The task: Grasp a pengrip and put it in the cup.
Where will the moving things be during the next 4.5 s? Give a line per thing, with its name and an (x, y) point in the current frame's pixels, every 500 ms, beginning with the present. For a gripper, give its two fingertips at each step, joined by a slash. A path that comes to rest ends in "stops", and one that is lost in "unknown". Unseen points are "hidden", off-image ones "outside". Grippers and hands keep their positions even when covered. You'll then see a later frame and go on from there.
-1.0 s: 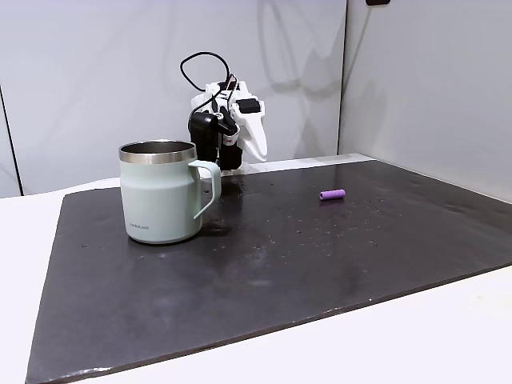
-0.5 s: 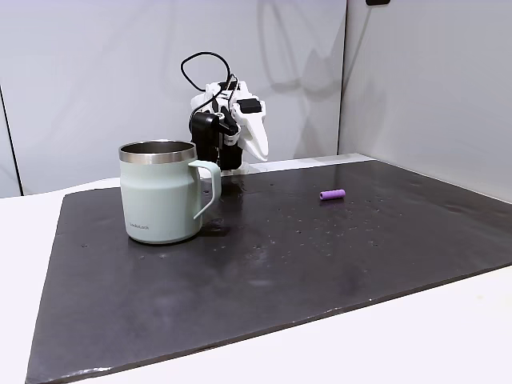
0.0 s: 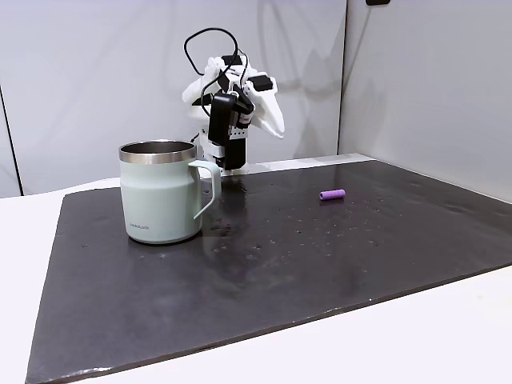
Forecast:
purple pen grip: (332, 194) (332, 194) (332, 194) (332, 194) (332, 194) (330, 192) (307, 168) (269, 128) (232, 89) (165, 80)
white robot gripper: (283, 136)/(280, 138) (303, 109)/(300, 111) (330, 125)/(318, 126) (342, 164)/(328, 160) (339, 192)/(327, 184) (334, 197)/(327, 191) (310, 170)/(306, 167) (272, 130)/(270, 127) (235, 90)/(234, 87) (165, 80)/(169, 79)

